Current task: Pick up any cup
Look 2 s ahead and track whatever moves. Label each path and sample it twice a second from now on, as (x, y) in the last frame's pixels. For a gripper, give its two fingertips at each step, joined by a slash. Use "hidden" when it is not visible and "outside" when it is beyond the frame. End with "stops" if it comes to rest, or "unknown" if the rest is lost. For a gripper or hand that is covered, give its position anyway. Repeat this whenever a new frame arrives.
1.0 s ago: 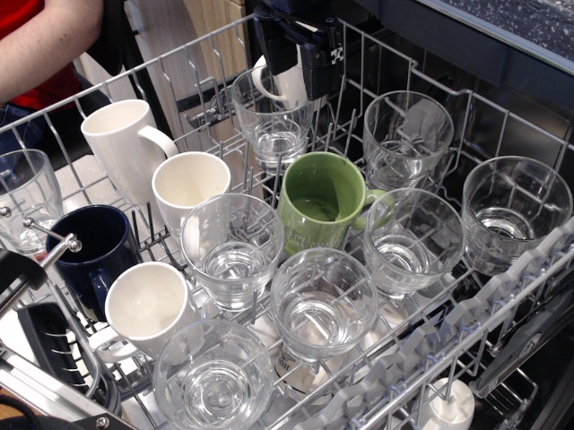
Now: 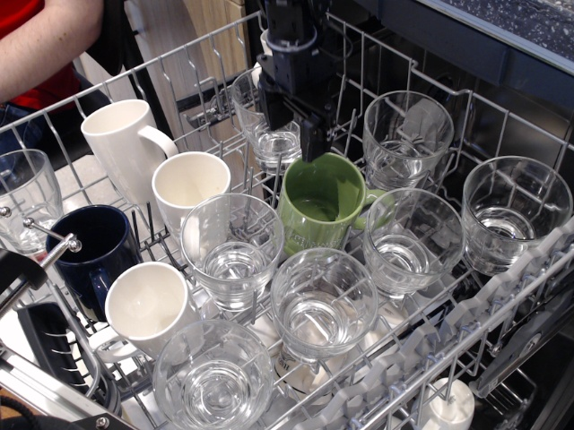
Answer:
black robot gripper: (277, 128)/(309, 161) (283, 153)/(315, 185) (290, 164)/(321, 194) (287, 175)/(312, 198) (280, 185)/(293, 192)

